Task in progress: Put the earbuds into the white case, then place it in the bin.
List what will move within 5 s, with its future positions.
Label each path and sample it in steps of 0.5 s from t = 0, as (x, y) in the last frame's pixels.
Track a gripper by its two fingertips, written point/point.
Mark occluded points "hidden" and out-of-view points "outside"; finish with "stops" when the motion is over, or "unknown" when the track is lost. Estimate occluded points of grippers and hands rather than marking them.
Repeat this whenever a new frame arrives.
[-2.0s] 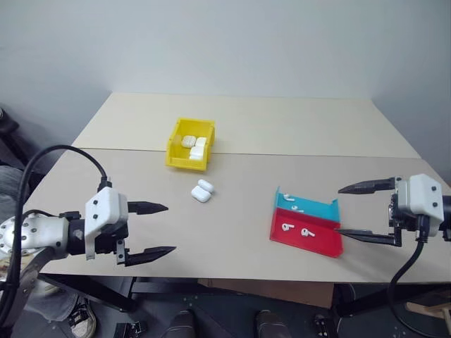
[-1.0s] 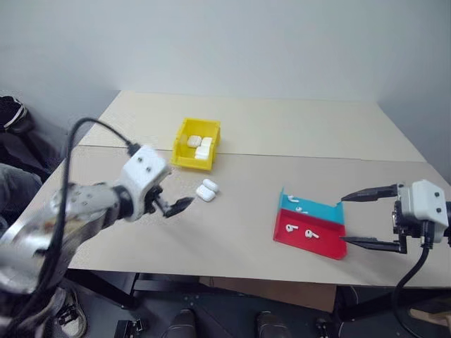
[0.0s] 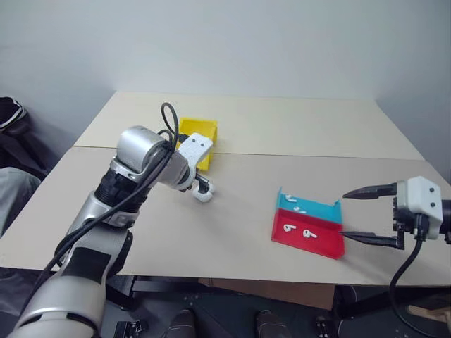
white earbud charging case: (206, 190) (206, 190) (206, 190) (206, 190) (208, 190) (207, 168) (231, 181) (234, 197) (230, 201) (225, 202) (226, 204)
left gripper: (190, 177)/(209, 189) (194, 184)/(212, 196) (197, 189)/(215, 200) (199, 190)/(217, 201) (199, 190)/(215, 200) (197, 169)/(214, 181) (227, 171)/(241, 195) (228, 185)/(246, 213) (223, 191)/(244, 218) (218, 193)/(240, 220) (218, 195)/(240, 222)
right gripper: (342, 196)/(339, 232) (343, 200)/(339, 235) (345, 204)/(341, 239) (346, 204)/(341, 240) (347, 203)/(342, 238) (348, 194)/(342, 232) (335, 196)/(340, 234) (316, 211)/(324, 246) (311, 217)/(317, 245) (307, 224)/(310, 242) (306, 225)/(309, 242)

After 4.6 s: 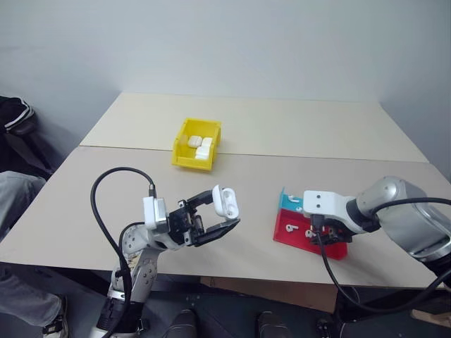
white earbud charging case: (225, 202) (226, 205) (226, 208) (226, 209) (227, 209) (228, 210) (229, 206) (234, 188) (245, 188) (248, 191) (250, 196)
white earbud: (311, 234) (311, 234) (311, 234) (311, 234) (311, 234) (311, 234) (310, 222) (301, 169) (280, 151) (264, 165) (257, 177)
left gripper: (218, 193)/(240, 220) (219, 196)/(240, 223) (220, 198)/(240, 226) (220, 199)/(240, 226) (220, 200)/(241, 226) (221, 200)/(241, 227) (223, 197)/(243, 224) (227, 180)/(249, 209) (237, 178)/(259, 211) (241, 181)/(262, 215) (243, 184)/(264, 220)
right gripper: (307, 224)/(310, 242) (306, 226)/(309, 242) (306, 227)/(308, 242) (306, 229)/(307, 241) (306, 230)/(307, 239) (307, 232)/(308, 237) (307, 219)/(307, 226) (298, 164)/(295, 174) (273, 144)/(272, 159) (258, 158)/(257, 173) (252, 169)/(251, 183)

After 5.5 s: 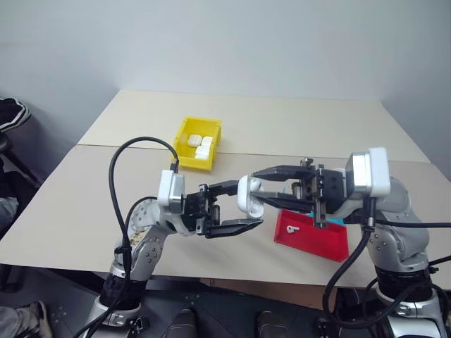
white earbud charging case: (250, 196) (249, 198) (237, 207) (233, 213) (231, 215) (232, 216) stops
white earbud: (254, 186) (254, 190) (241, 200) (235, 206) (234, 208) (235, 209) stops
white earbud: hidden hidden (301, 211) (301, 211) (299, 210) (297, 209) (296, 209) (295, 208) stops
left gripper: (244, 185)/(264, 221) (243, 186)/(261, 221) (233, 195)/(247, 226) (228, 201)/(242, 230) (227, 203)/(242, 233) (227, 204)/(242, 234) stops
right gripper: (252, 174)/(249, 194) (259, 175)/(259, 204) (282, 173)/(281, 191) (290, 183)/(292, 198) (294, 194)/(297, 208) (295, 198)/(298, 210) (294, 200)/(296, 210) (292, 202)/(294, 209) stops

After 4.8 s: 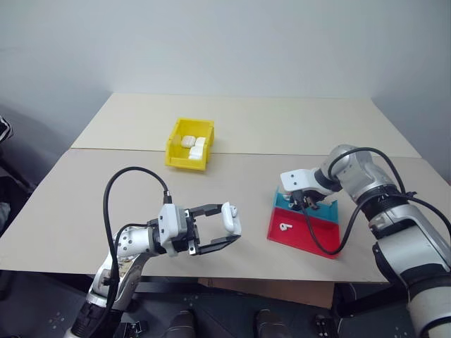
white earbud charging case: (231, 219) (231, 219) (236, 209) (250, 186) (258, 180) (258, 181) (257, 183) (255, 183) (264, 189) stops
white earbud: (234, 212) (233, 212) (239, 202) (253, 179) (261, 173) (261, 174) (260, 175) (259, 177) (267, 183) hidden hidden
white earbud: (293, 206) (293, 206) (298, 191) (307, 155) (282, 165) (267, 179) (263, 186) (261, 190) (269, 194) hidden hidden
left gripper: (227, 208)/(241, 236) (226, 208)/(241, 236) (231, 198)/(247, 227) (243, 177)/(263, 206) (251, 173)/(271, 202) (251, 174)/(272, 202) (250, 175)/(269, 204) (249, 177)/(269, 204) (257, 179)/(275, 205) (259, 182)/(276, 210) (261, 177)/(275, 206)
right gripper: (290, 202)/(292, 209) (290, 202)/(292, 209) (295, 187)/(296, 195) (303, 149)/(302, 160) (279, 158)/(278, 169) (265, 172)/(263, 183) (261, 178)/(259, 192) (269, 177)/(266, 193) (251, 168)/(252, 172) (239, 189)/(240, 192) (262, 161)/(263, 163)

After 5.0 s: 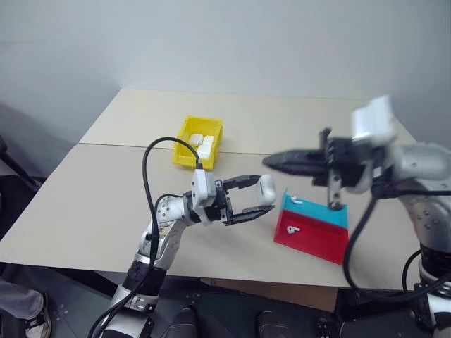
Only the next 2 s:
white earbud charging case: (266, 190) (221, 106) (204, 127) hidden (194, 150)
left gripper: (261, 177)/(275, 206) (211, 105)/(233, 111) (193, 128)/(215, 131) (189, 130)/(222, 136) (193, 161)/(209, 185)
right gripper: (262, 161)/(263, 163) (285, 151)/(285, 154) (282, 163)/(283, 165) (293, 178)/(295, 181) (336, 206)/(337, 209)

